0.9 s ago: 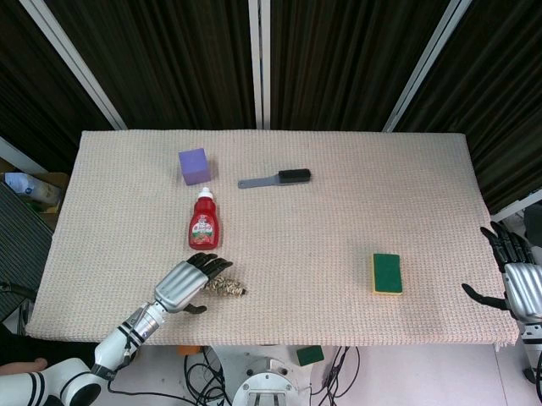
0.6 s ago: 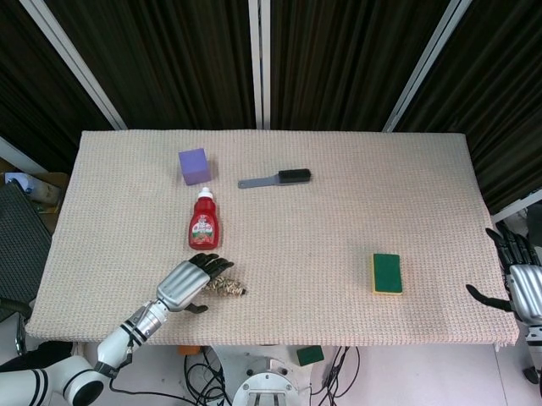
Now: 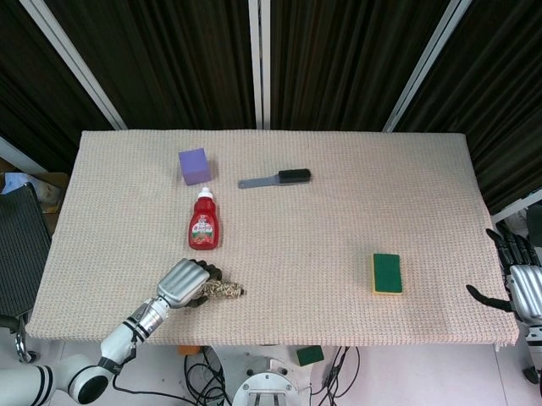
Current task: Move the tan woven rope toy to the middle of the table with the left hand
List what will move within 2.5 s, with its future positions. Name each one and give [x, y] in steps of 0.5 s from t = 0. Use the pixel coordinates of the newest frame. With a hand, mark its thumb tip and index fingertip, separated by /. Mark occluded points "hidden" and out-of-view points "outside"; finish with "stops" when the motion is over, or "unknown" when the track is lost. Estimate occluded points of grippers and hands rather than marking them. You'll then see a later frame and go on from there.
tan woven rope toy: [218, 289] [221, 284] [264, 238] [293, 216] [297, 219] [297, 219]
left robot hand: [206, 299]/[219, 279] [211, 295]/[222, 275] [256, 248]/[267, 227] [288, 226]/[295, 206] [280, 227]/[293, 174] [168, 232]/[161, 171]

